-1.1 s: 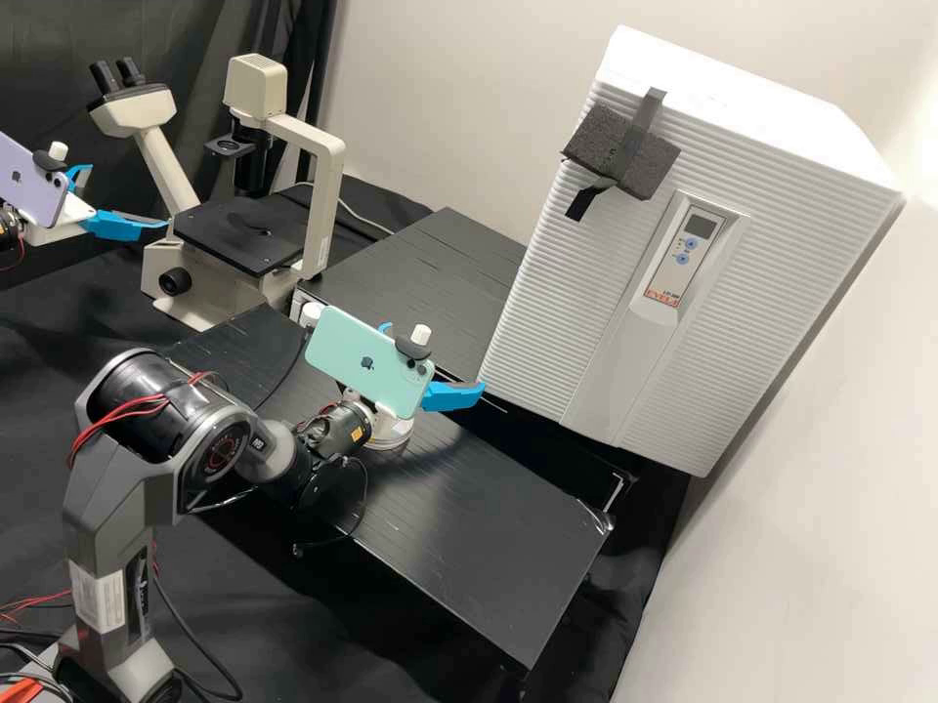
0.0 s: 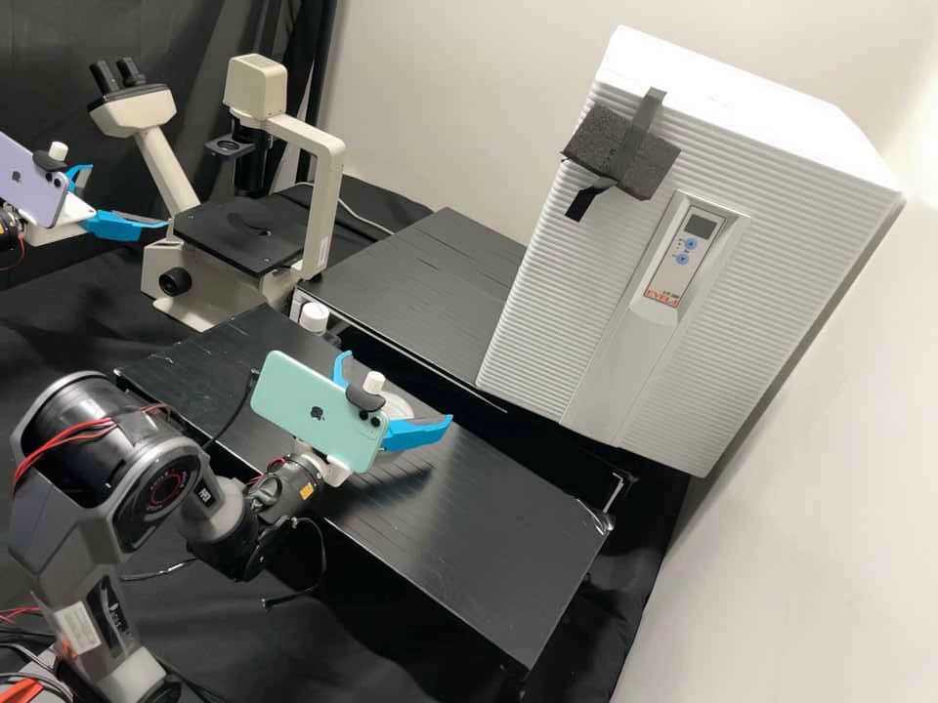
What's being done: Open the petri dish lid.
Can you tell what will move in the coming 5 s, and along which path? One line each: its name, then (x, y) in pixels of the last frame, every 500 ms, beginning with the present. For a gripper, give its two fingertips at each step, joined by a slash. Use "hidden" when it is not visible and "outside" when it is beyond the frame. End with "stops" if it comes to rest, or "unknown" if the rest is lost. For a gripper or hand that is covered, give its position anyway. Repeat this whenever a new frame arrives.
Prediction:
clear petri dish lid: (378, 414) (378, 414) (378, 414) (378, 414) (378, 414) (378, 414) (378, 413) (378, 412) (383, 409) (404, 419) (441, 455)
robot's right gripper: (444, 427)/(337, 358) (441, 442)/(335, 371) (422, 426)/(311, 363) (425, 441)/(318, 378) (420, 433)/(328, 379) (417, 429)/(334, 380) (417, 428)/(334, 380) (419, 427)/(336, 378) (418, 424)/(334, 376) (451, 446)/(373, 381) (480, 499)/(415, 421)

